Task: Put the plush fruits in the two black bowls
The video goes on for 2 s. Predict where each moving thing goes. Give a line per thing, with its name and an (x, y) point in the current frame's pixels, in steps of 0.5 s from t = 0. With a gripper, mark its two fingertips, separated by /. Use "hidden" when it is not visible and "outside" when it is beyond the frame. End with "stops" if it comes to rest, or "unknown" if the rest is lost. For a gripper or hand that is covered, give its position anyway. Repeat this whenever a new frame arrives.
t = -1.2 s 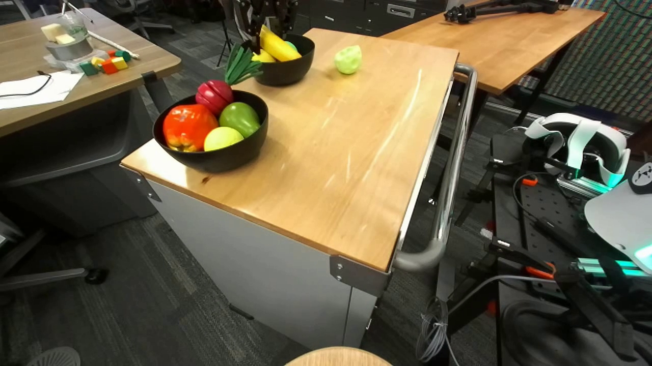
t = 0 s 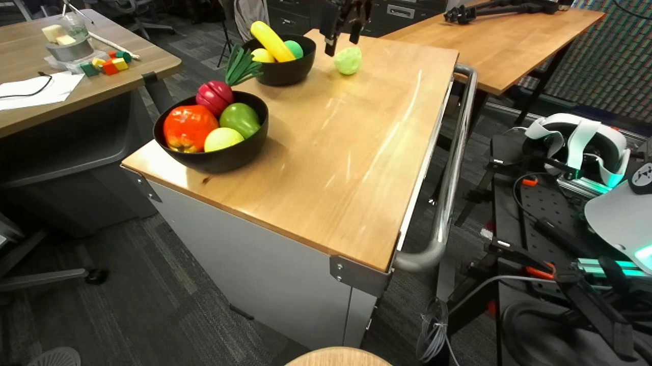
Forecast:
gripper: (352, 43)/(330, 55) (370, 61)/(349, 72) (366, 63)/(351, 70) (348, 40)/(343, 42) outside

